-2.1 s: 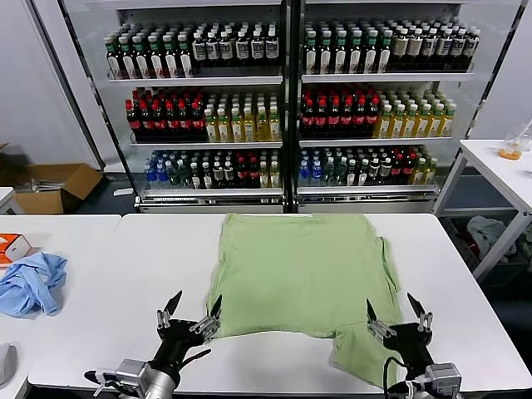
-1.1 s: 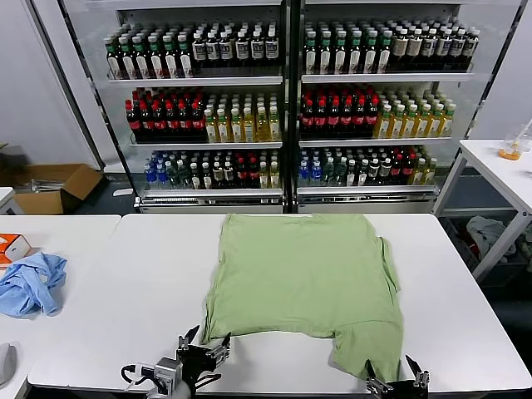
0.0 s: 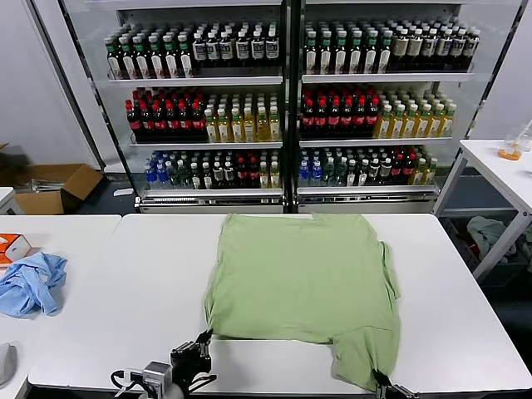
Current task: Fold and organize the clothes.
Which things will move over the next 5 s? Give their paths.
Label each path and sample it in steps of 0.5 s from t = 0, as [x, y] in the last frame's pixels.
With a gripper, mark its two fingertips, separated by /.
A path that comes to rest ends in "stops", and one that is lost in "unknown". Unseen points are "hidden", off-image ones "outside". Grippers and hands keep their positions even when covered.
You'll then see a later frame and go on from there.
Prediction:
green polo shirt: [305, 288] [303, 286] [303, 287] [304, 288] [304, 288] [304, 286] [303, 279] [302, 273] [302, 261] stops
robot's left gripper: [208, 329]/[210, 329] [200, 315]/[202, 316] [203, 312]/[205, 312] [207, 314]/[209, 314] [210, 316]/[212, 316] [212, 315]/[214, 315] [207, 307]/[209, 307] [204, 296]/[206, 296] [208, 281]/[210, 281] [213, 272]/[215, 273] [204, 271]/[222, 274]
robot's right gripper: [380, 371]/[377, 371] [388, 330]/[385, 331] [393, 336]/[384, 337] [402, 367]/[369, 370] [394, 384]/[362, 386] [376, 382]/[366, 383] [380, 344]/[377, 344] [387, 296]/[385, 297] [393, 263]/[391, 263] [384, 257]/[382, 258] [394, 260]/[374, 266]

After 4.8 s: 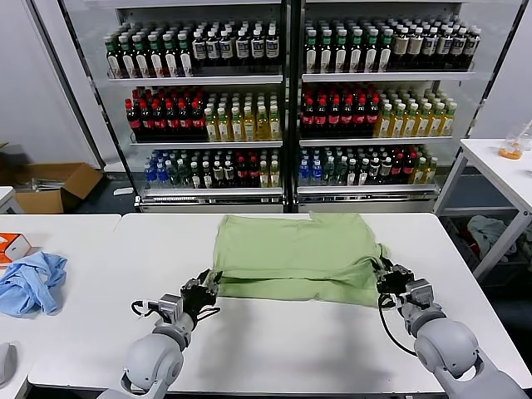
green polo shirt: [302, 260] [302, 260] [302, 260] [302, 260] [303, 264] [303, 273] [301, 288] [298, 304] stops
robot's left gripper: [209, 270]/[219, 272] [196, 277]/[224, 281] [199, 285]/[228, 289] [210, 288]/[221, 290] [214, 289]/[216, 289] [210, 298]/[212, 299] [196, 328]/[198, 328] [177, 341]/[192, 343] [157, 300]/[190, 306] [175, 262]/[205, 268] [189, 247]/[216, 252]
robot's right gripper: [387, 258]/[375, 261] [406, 272]/[375, 279] [413, 294]/[380, 298] [397, 301]/[383, 302] [390, 302]/[388, 303] [396, 311]/[394, 311] [403, 335]/[400, 335] [410, 324]/[393, 330] [406, 276]/[372, 282] [386, 240]/[356, 244] [365, 226]/[338, 229]

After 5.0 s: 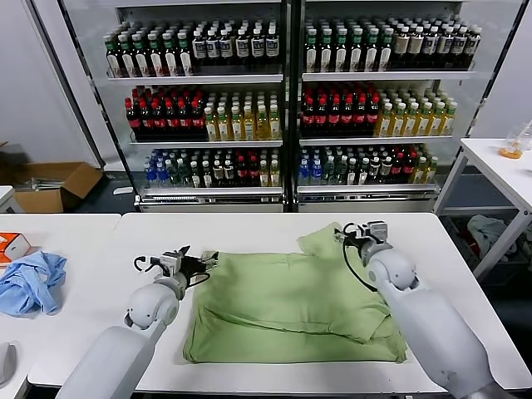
green polo shirt: [298, 304] [298, 304] [298, 304] [297, 303] [297, 302] [296, 308] [295, 315] [294, 322] [294, 322] [294, 322] [275, 320]
robot's left gripper: [189, 247]/[216, 252] [197, 250]/[223, 255] [207, 256]/[218, 258] [211, 257]/[212, 257] [211, 253]/[213, 253] [207, 262]/[209, 262] [203, 287]/[205, 288] [203, 298]/[210, 300] [186, 296]/[212, 299] [184, 306]/[214, 308] [196, 313]/[207, 313]
robot's right gripper: [365, 226]/[338, 229] [356, 234]/[330, 236] [344, 241]/[332, 241] [337, 241]/[335, 241] [343, 231]/[341, 232] [359, 238]/[357, 238] [370, 269]/[368, 270] [377, 289]/[371, 290] [388, 286]/[362, 290] [394, 280]/[361, 286] [396, 276]/[362, 282]

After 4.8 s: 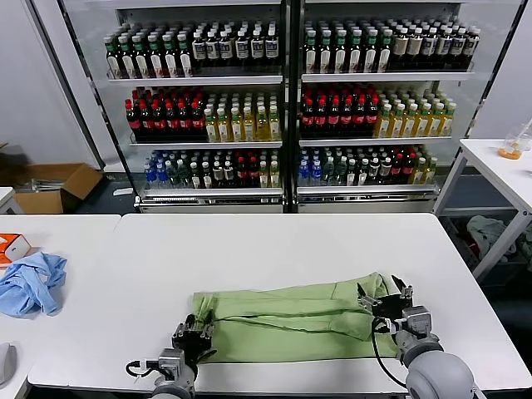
green polo shirt: [294, 322] [247, 318] [211, 315] [223, 313] [233, 313] [233, 316] [233, 317] [233, 317] [233, 316] [233, 316] [197, 303]
robot's left gripper: [192, 310]/[211, 311] [191, 312]/[193, 312] [110, 291]/[113, 290] [147, 271]/[149, 271] [224, 279]/[225, 278] [261, 289]/[268, 286] [231, 288]/[254, 282] [177, 294]/[205, 289] [184, 304]/[212, 300] [195, 302]/[205, 299] [195, 294]/[197, 293]
robot's right gripper: [396, 278]/[362, 284] [396, 274]/[362, 280] [397, 271]/[363, 277] [397, 270]/[363, 276] [398, 268]/[363, 275] [399, 268]/[365, 274] [395, 267]/[361, 274] [394, 265]/[360, 271] [397, 263]/[363, 270] stops

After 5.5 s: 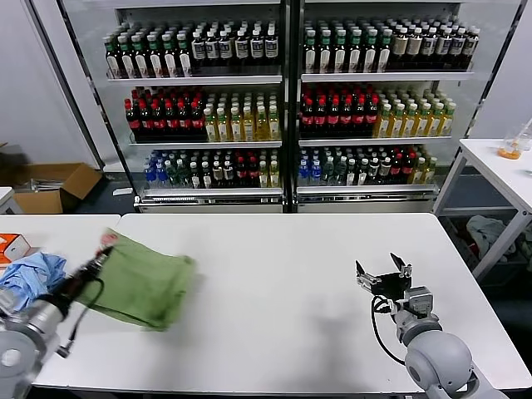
green polo shirt: [136, 282] [129, 273] [177, 285] [204, 282] [231, 279] [247, 277] [246, 277] [248, 277] [267, 271] [295, 264] [296, 265]
robot's left gripper: [127, 258]/[128, 257] [123, 245]/[126, 245] [208, 268]/[210, 269] [260, 264]/[262, 264] [296, 254]/[311, 258] [229, 240]/[259, 242] [159, 251]/[191, 248] [144, 257]/[177, 253] [143, 259]/[177, 255] [150, 258]/[183, 255] [158, 261]/[192, 260]
robot's right gripper: [396, 256]/[362, 262] [398, 254]/[364, 260] [400, 252]/[366, 258] [398, 249]/[364, 255] [394, 250]/[360, 256] [352, 255]/[322, 258] [309, 265]/[283, 265] [296, 268]/[285, 268] [304, 260]/[302, 260] [335, 251]/[333, 251] [365, 240]/[346, 244]

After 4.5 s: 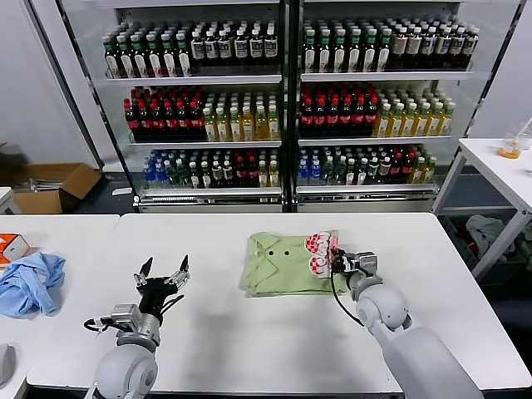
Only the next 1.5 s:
robot's left gripper: [150, 258]/[183, 255] [158, 261]/[192, 260] [161, 267]/[194, 265] [159, 273]/[194, 272]
robot's right gripper: [335, 251]/[333, 251] [365, 240]/[346, 244] [401, 249]/[366, 253] [414, 257]/[376, 261]

